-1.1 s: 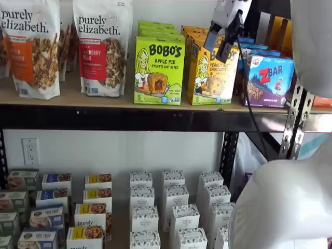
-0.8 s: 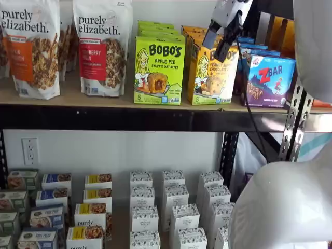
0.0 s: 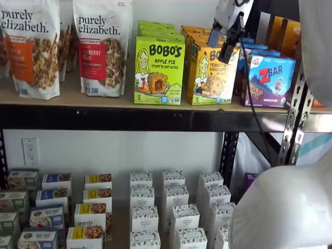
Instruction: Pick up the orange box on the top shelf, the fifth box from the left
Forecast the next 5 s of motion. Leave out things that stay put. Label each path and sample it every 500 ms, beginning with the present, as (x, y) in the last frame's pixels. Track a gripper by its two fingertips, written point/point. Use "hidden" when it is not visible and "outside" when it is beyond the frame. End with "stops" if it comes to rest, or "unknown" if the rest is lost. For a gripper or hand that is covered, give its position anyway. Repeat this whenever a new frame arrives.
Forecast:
robot gripper: (224, 61)/(213, 46) (230, 59)/(219, 41) (232, 54)/(220, 36) (230, 51)/(220, 34) (225, 50)/(215, 34) (220, 50)/(210, 36) (217, 53)/(208, 39) (215, 55)/(206, 41) (215, 58)/(206, 44) (214, 62)/(206, 48) (214, 64)/(205, 50)

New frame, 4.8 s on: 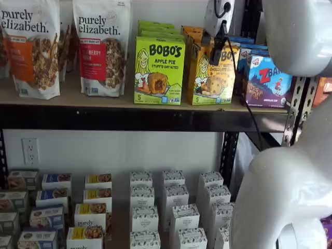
orange Bobo's peanut butter oat bites box: (213, 73) (213, 73) (213, 73) (213, 73) (213, 73) (213, 73) (214, 73) (215, 72) (217, 71) (220, 68) (226, 70)
robot gripper: (214, 64)/(205, 50) (214, 64)/(205, 50) (213, 65)/(205, 51) (213, 65)/(206, 51) (212, 65)/(206, 53) (211, 64)/(207, 54) (211, 64)/(207, 55) (212, 63)/(208, 54) (214, 61)/(211, 52) (218, 58)/(214, 49) (225, 59)/(220, 50)

